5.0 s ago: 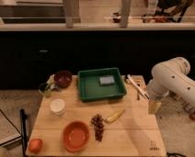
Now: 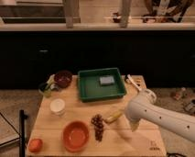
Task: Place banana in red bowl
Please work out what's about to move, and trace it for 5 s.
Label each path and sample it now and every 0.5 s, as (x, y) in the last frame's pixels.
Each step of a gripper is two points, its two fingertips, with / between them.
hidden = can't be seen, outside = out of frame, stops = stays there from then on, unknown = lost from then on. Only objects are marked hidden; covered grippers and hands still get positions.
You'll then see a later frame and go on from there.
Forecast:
robot's right gripper: (134, 131)/(121, 111) (132, 130)/(119, 111) (131, 129)/(118, 111) (131, 128)/(117, 111) (130, 127)/(116, 111) (129, 128)/(115, 111) (129, 128)/(115, 112) stops

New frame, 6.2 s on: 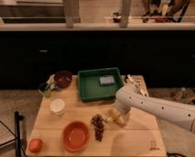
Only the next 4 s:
yellow banana: (115, 117) (114, 116) (113, 115) (111, 115) (110, 114) (109, 114) (108, 113) (107, 112) (106, 112)
robot's right gripper: (125, 122)/(112, 108) (121, 119)/(116, 113) (119, 117)/(118, 116) (119, 115)/(119, 114) (119, 112)/(118, 111) (118, 110)/(117, 109) (114, 109)/(113, 108) (111, 109)/(110, 108) (107, 109)/(106, 109)

